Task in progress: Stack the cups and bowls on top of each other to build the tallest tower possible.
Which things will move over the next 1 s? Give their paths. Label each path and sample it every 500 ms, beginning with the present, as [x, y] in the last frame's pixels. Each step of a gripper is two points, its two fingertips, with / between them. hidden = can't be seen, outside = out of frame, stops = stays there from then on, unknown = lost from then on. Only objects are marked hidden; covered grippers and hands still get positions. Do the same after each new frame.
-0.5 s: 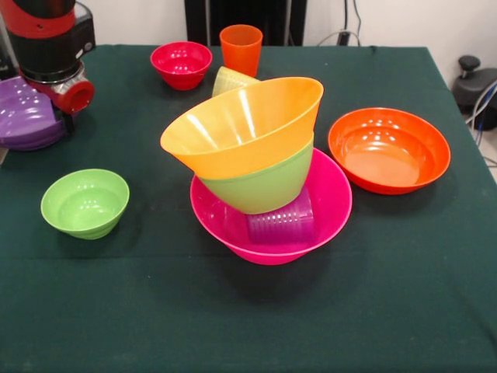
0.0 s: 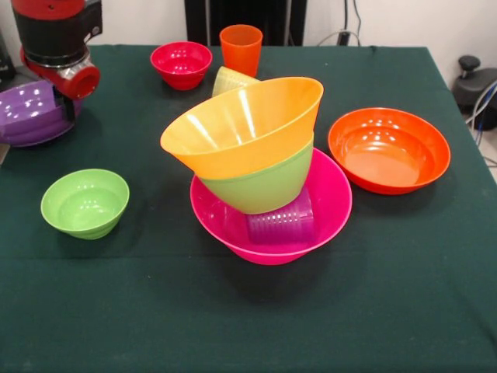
purple bowl: [32, 113] [16, 92] [14, 68]
robot gripper: [64, 116]/[71, 120] [32, 93]/[38, 99] [17, 72]/[23, 78]

